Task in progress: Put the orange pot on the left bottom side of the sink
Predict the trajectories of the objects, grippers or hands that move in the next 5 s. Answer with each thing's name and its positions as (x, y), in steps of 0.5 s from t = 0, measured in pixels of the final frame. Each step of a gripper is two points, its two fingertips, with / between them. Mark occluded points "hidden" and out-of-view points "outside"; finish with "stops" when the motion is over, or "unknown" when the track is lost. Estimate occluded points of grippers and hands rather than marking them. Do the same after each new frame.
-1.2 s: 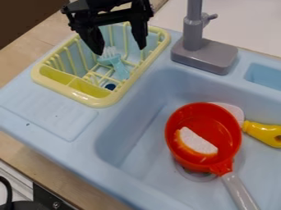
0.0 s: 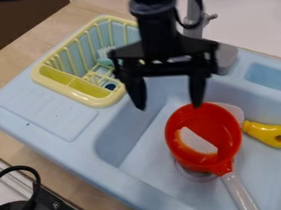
orange pot with gray handle: (209, 146) (209, 146) (209, 146) (208, 146) (207, 146) (204, 142) (190, 127) (165, 109) (94, 84) (48, 84) (38, 82)
white and orange toy sushi: (196, 144) (196, 144) (196, 144) (195, 143) (194, 142) (190, 138) (176, 119) (151, 101) (79, 85) (32, 87) (23, 84)
black robot gripper: (141, 109)/(197, 107) (176, 149)/(231, 141) (210, 189)/(265, 174) (214, 197)/(258, 184) (218, 204)/(252, 193) (218, 207)/(245, 196) (208, 190)/(238, 177) (187, 170)/(219, 155) (126, 140)/(152, 122) (85, 124)/(104, 101) (76, 117)/(93, 93)

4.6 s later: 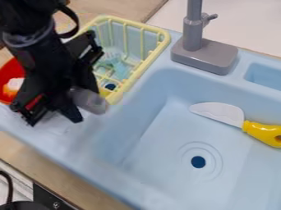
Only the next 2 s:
orange pot with gray handle: (41, 85) (38, 81) stops
white and orange toy sushi: (25, 88) (23, 84) stops
black robot gripper: (79, 122)/(96, 98) (77, 117)/(95, 92) (77, 120)/(107, 87) (78, 112)/(117, 79) (80, 97)/(124, 68)

